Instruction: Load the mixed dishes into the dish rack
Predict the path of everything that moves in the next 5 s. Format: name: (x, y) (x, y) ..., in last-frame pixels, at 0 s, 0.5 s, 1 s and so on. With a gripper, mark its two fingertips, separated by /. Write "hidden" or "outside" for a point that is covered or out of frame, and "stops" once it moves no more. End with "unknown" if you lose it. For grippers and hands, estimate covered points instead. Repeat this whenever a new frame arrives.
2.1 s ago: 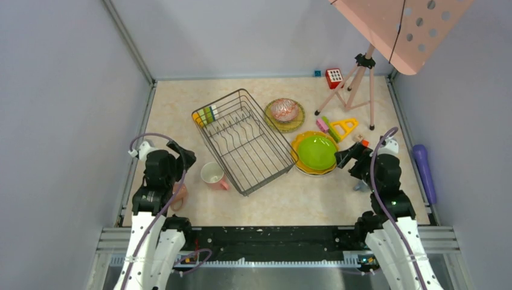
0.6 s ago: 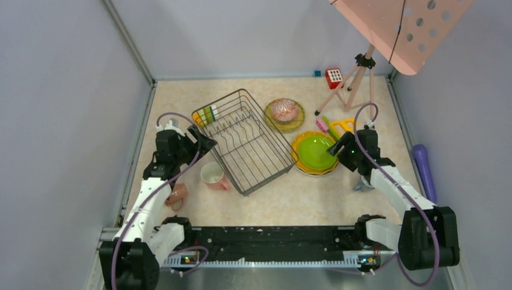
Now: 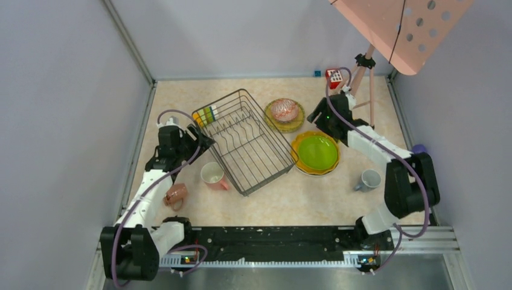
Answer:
patterned ceramic bowl: (284, 110) (284, 110) (288, 111) (287, 109) (279, 114) (278, 115) (276, 115) (269, 119) (263, 131) (264, 148) (267, 154)
robot's left gripper: (203, 151)/(214, 141) (196, 144)/(210, 136) (203, 140)/(218, 134) (235, 132)/(249, 130) (250, 113)/(259, 113) (261, 116)/(269, 115) (267, 120)/(273, 118) (260, 124)/(270, 122) (254, 131)/(270, 140) (252, 139)/(264, 152) (251, 146)/(261, 160)
robot's right gripper: (309, 118)/(321, 127) (294, 111)/(304, 118) (299, 116)/(300, 117) (309, 99)/(309, 99) (287, 111)/(287, 111) (285, 111)/(285, 111) (284, 110)/(285, 110) (281, 111)/(291, 109) (294, 112)/(309, 111) (309, 124)/(326, 124) (312, 127)/(331, 128)

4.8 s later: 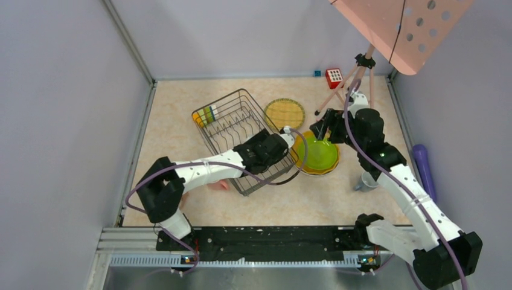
patterned ceramic bowl: (266, 153) (267, 155) (263, 153) (264, 154) (267, 159) (272, 167) stops
green plate: (317, 152) (317, 152) (317, 152) (317, 152) (317, 152) (317, 152) (317, 152) (315, 151) (313, 148) (318, 133) (304, 114)
robot's left gripper: (251, 143)/(262, 156) (251, 149)/(265, 167) (248, 141)/(262, 149) (250, 137)/(257, 139) (259, 145)/(266, 148) (262, 153)/(269, 156) (250, 139)/(260, 141) (238, 141)/(250, 142) (236, 142)/(247, 143) (242, 136)/(256, 137) (227, 136)/(241, 132)
robot's right gripper: (312, 126)/(329, 126) (313, 133)/(334, 135) (314, 138)/(334, 143) (323, 139)/(344, 147) (327, 144)/(347, 154) (327, 156)/(339, 164) (330, 151)/(339, 158) (325, 149)/(337, 157) (331, 153)/(331, 153) (337, 140)/(338, 140) (326, 105)/(326, 105)

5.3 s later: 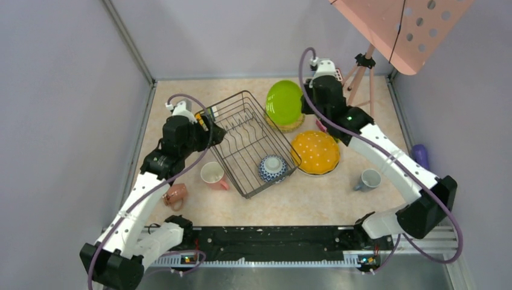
green plate: (284, 103) (262, 106) (256, 113) (253, 119) stops
yellow woven-pattern plate: (284, 115) (284, 115) (284, 115) (284, 115) (284, 115) (284, 115) (284, 115) (284, 115) (283, 115) (279, 112) (278, 101)
robot's left gripper: (209, 137)/(224, 131) (192, 144)/(207, 137) (190, 147)/(206, 140) (191, 147)/(206, 141) (192, 147)/(208, 141) (196, 148)/(211, 142) (206, 156)/(219, 149) (206, 153)/(221, 145) (205, 153)/(221, 145) (203, 153)/(219, 146) (201, 151)/(218, 144)
robot's right gripper: (303, 98)/(303, 98) (274, 97)/(275, 97) (268, 102)/(268, 101) (254, 113)/(255, 112) (247, 119)/(257, 112) (266, 97)/(282, 94) (300, 116)/(313, 121) (298, 116)/(310, 122) (293, 116)/(304, 122) (293, 116)/(293, 116) (300, 100)/(301, 100)

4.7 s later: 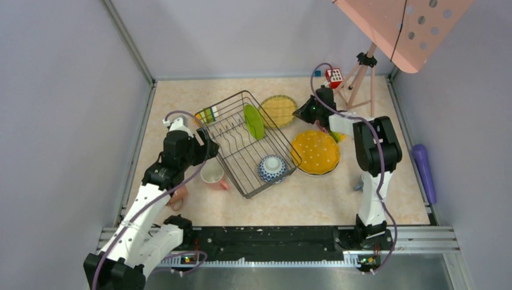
yellow woven-pattern plate: (278, 111) (278, 93) (276, 84) (257, 92) (247, 101) (246, 112) (247, 120) stops
robot's left gripper: (201, 152)/(217, 145) (200, 150)/(217, 144) (194, 147)/(212, 143) (192, 147)/(211, 144) (191, 148)/(210, 146) (191, 148)/(210, 146) (191, 148)/(210, 146) (191, 148)/(210, 146) (193, 149)/(212, 147) (197, 150)/(215, 149) (198, 150)/(216, 149)
robot's right gripper: (295, 114)/(295, 114) (298, 86)/(299, 86) (286, 78)/(287, 78) (263, 85)/(264, 85) (252, 95)/(252, 95) (250, 103)/(251, 102) (251, 114)/(252, 114) (241, 120)/(255, 113) (251, 122)/(269, 114) (307, 133)/(323, 135) (329, 153)/(342, 162)

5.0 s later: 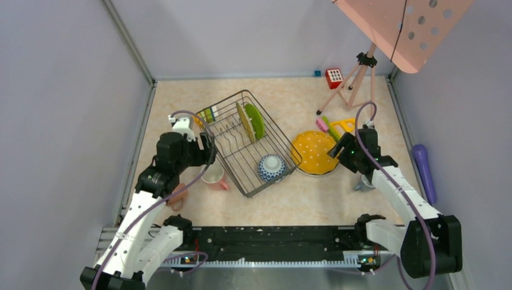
orange polka-dot plate: (315, 153) (315, 153) (315, 153) (318, 152) (322, 153) (323, 153) (323, 153) (322, 152) (325, 147) (323, 113) (266, 118)
robot's right gripper: (329, 153)/(342, 162) (332, 159)/(340, 166) (333, 160)/(336, 163) (335, 160)/(335, 161) (347, 162)/(348, 162) (342, 159)/(346, 162) (334, 158)/(347, 167) (342, 159)/(342, 159) (350, 154)/(350, 154) (348, 112)/(349, 113) (290, 107)/(291, 107)

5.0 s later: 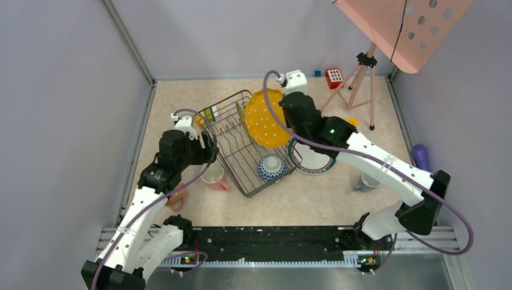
orange polka-dot plate: (268, 118) (232, 115) (235, 109) (239, 107) (243, 117) (245, 126) (242, 125) stops
robot's left gripper: (201, 149)/(217, 148) (194, 149)/(212, 147) (175, 155)/(192, 147) (173, 156)/(190, 147) (173, 156)/(190, 147) (173, 156)/(190, 147) (174, 156)/(191, 147) (182, 154)/(200, 148) (199, 152)/(216, 151) (203, 153)/(219, 152) (203, 153)/(220, 153)
robot's right gripper: (293, 107)/(293, 107) (254, 100)/(255, 100) (242, 99)/(242, 99) (245, 97)/(246, 97) (247, 107)/(247, 107) (239, 112)/(244, 109) (231, 115)/(243, 107) (248, 105)/(265, 98) (312, 127)/(327, 129) (328, 151)/(343, 160) (329, 154)/(340, 163)

